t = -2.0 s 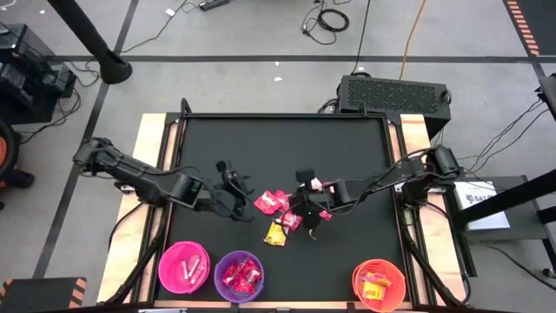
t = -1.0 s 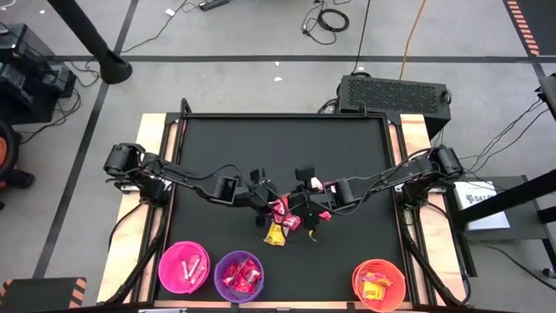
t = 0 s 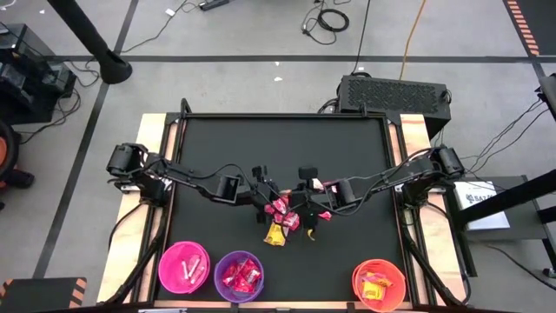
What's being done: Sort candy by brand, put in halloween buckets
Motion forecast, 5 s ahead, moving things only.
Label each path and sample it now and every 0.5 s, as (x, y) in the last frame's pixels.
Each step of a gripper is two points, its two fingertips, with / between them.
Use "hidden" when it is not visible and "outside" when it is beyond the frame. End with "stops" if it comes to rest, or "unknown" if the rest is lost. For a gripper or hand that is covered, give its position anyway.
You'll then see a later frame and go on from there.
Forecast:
yellow candy packet: (286, 194) (282, 195) (279, 195) (278, 194) (277, 192) hidden hidden hidden hidden (344, 183) (348, 185)
left gripper: (280, 195)/(272, 205) (275, 193)/(268, 202) (269, 192)/(264, 200) (269, 191)/(263, 198) (270, 189)/(267, 202) (262, 181)/(263, 195) (252, 171)/(257, 185) (248, 167)/(253, 181) (245, 164)/(251, 179) stops
right gripper: (289, 193)/(290, 197) (285, 190)/(287, 200) (281, 187)/(284, 203) (280, 190)/(282, 197) (280, 190)/(281, 194) (293, 197)/(293, 200) (308, 205)/(307, 209) (319, 199)/(318, 203) (330, 190)/(329, 193) (340, 180)/(340, 184) (350, 196)/(351, 199)

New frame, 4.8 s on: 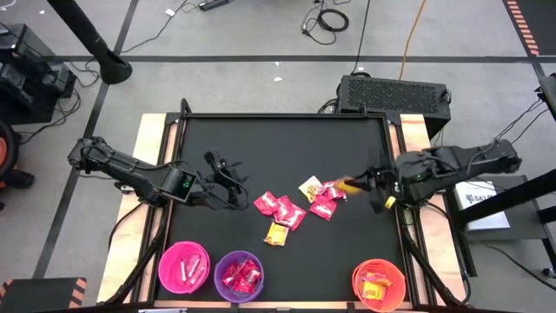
yellow candy packet: (348, 185) hidden hidden hidden (369, 281) (370, 286) stops
right gripper: (346, 181)/(347, 184) (354, 213)/(355, 216) (363, 245)/(364, 248) (368, 266)/(371, 271) (366, 267)/(373, 276) (348, 228)/(354, 243) (316, 203)/(318, 219) (296, 203)/(299, 218) (284, 203)/(288, 218) (275, 203)/(280, 218) (272, 205)/(278, 217)

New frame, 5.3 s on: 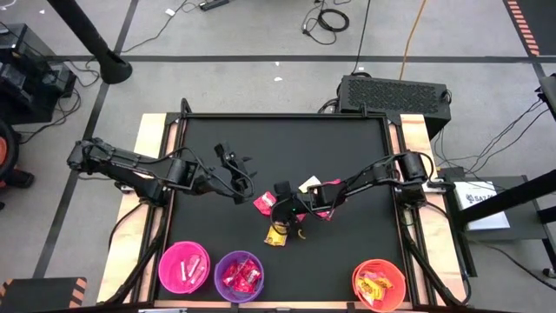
pink candy packet: (266, 203) (265, 202) (265, 201) (273, 204) (279, 205) (279, 205) (280, 205) (277, 199) (261, 180) (244, 161) (232, 147)
left gripper: (251, 158)/(257, 172) (252, 157)/(257, 171) (253, 156)/(258, 170) (265, 188)/(263, 202) (269, 197)/(265, 210) (276, 205)/(272, 217) (277, 205)/(274, 214) (273, 203)/(272, 206) (254, 182)/(254, 185) (235, 161)/(237, 164) (221, 146)/(223, 149)
right gripper: (272, 205)/(277, 216) (271, 205)/(274, 211) (271, 204)/(273, 208) (275, 203)/(277, 206) (281, 201)/(282, 204) (281, 201)/(282, 204) (281, 200)/(283, 205) (283, 196)/(287, 209) (293, 196)/(296, 208) (302, 195)/(305, 208) (310, 195)/(313, 208)

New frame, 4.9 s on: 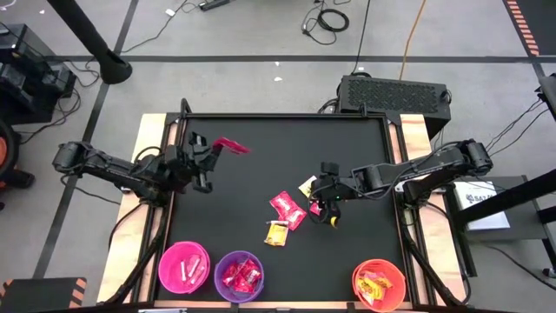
pink candy packet: (231, 145) (236, 154) (244, 169) (241, 169) (236, 148) (240, 203) (238, 259) (238, 271) (240, 274) stops
left gripper: (220, 144)/(222, 147) (224, 154)/(226, 157) (234, 164)/(235, 168) (232, 163)/(233, 167) (227, 150)/(228, 153) (230, 201)/(230, 205) (231, 251)/(230, 254) (235, 262)/(229, 271) (243, 250)/(238, 262) (251, 218)/(250, 230) (253, 200)/(253, 211)
right gripper: (310, 195)/(313, 208) (310, 195)/(313, 208) (310, 195)/(313, 208) (310, 195)/(313, 208) (310, 195)/(313, 208) (310, 195)/(313, 207) (309, 193)/(311, 206) (310, 199)/(310, 212) (306, 208)/(308, 222) (295, 215)/(299, 229) (288, 217)/(293, 230)

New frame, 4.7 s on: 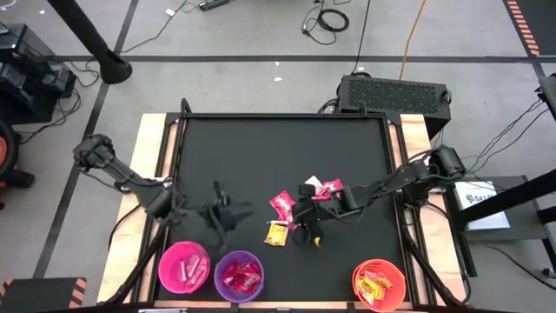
pastel candy roll: (278, 223) (278, 223) (278, 223) (278, 223) (278, 223) (278, 223) (276, 224) (284, 198) stops
left gripper: (253, 203)/(254, 214) (252, 198)/(253, 209) (252, 194)/(253, 203) (252, 190)/(253, 199) (252, 190)/(253, 199) (253, 190)/(253, 199) (254, 192)/(255, 201) (262, 195)/(262, 206) (275, 194)/(275, 214) (278, 195)/(276, 211) (280, 196)/(277, 208)
right gripper: (290, 217)/(295, 230) (287, 217)/(291, 230) (285, 217)/(288, 229) (282, 217)/(286, 228) (282, 219)/(284, 227) (282, 221)/(283, 226) (282, 223)/(283, 226) (291, 197)/(291, 200) stops

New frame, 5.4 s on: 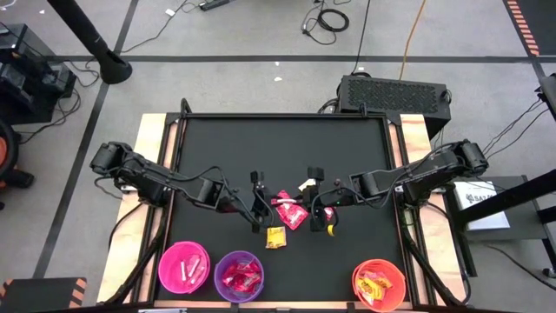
pastel candy roll: (286, 201) (286, 201) (279, 196) (249, 175) (232, 163) (228, 163) (230, 164) (231, 166) (234, 184) (224, 212) (204, 242)
left gripper: (281, 197)/(278, 206) (281, 200)/(280, 203) (273, 195)/(273, 198) (241, 176)/(242, 179) (223, 166)/(225, 169) (220, 166)/(222, 169) (222, 165)/(223, 169) (223, 166)/(224, 170) (225, 183)/(226, 187) (216, 210)/(215, 214) (198, 238)/(196, 241)
right gripper: (294, 199)/(294, 203) (294, 197)/(294, 205) (303, 194)/(303, 208) (310, 198)/(310, 212) stops

